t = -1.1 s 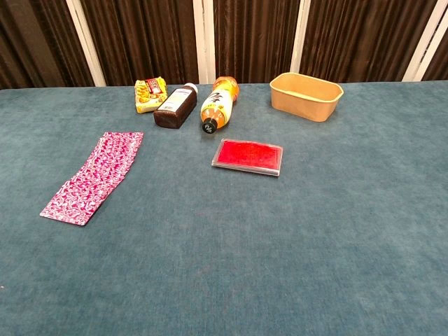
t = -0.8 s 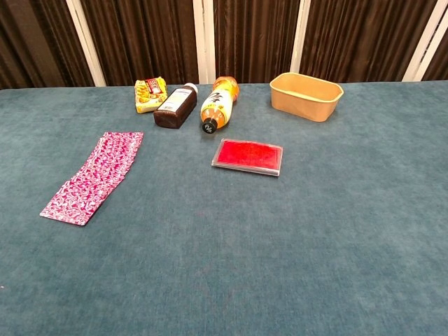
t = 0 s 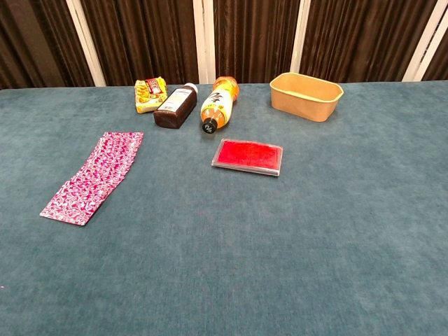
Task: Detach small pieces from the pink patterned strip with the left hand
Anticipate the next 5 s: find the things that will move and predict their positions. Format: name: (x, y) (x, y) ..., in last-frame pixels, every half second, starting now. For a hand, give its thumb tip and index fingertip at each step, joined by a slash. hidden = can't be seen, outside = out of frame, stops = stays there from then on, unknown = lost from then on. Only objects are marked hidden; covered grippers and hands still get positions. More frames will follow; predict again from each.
pink patterned card: (73, 203) (73, 203) (73, 203) (73, 203) (73, 203) (67, 211) (57, 223) (41, 230) (17, 249) (7, 256) (7, 256)
left hand: outside outside (0, 210)/(18, 178) (0, 218)/(45, 188) (20, 227)/(67, 202) (17, 237)/(64, 211) (1, 248)/(50, 221) (0, 259)/(29, 232) (0, 276)/(6, 249) outside (5, 214)/(41, 183)

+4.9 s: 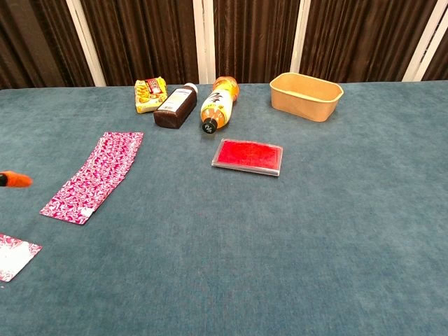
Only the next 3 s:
pink patterned card: (73, 202) (73, 202) (71, 203) (58, 205) (21, 207) (3, 206) (1, 205)
left hand: (0, 213)/(31, 182) (21, 217)/(73, 191) (27, 228)/(77, 203) (17, 234)/(63, 203) (5, 236)/(22, 205) outside outside

